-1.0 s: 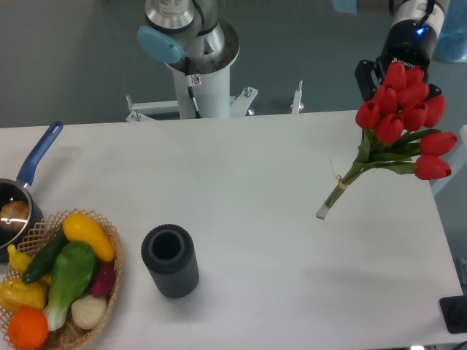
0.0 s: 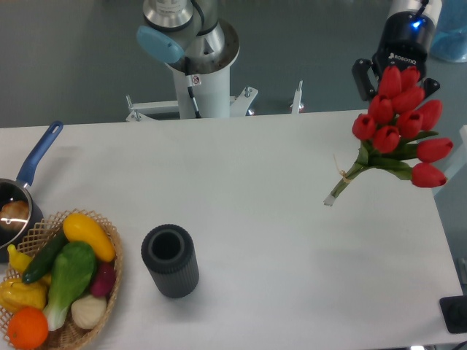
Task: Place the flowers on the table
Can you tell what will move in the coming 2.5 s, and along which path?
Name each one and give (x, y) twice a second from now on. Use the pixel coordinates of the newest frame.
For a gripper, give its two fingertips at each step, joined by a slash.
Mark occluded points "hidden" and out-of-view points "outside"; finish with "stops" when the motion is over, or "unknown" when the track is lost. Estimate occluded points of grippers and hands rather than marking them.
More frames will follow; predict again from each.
red tulip bouquet: (396, 131) (380, 147) (354, 180) (320, 211) (307, 223) (298, 230)
gripper: (386, 131)/(373, 127) (375, 139)/(363, 137) (356, 156)/(345, 156) (323, 195)/(313, 193) (312, 211)/(303, 208) (307, 218)/(297, 216)

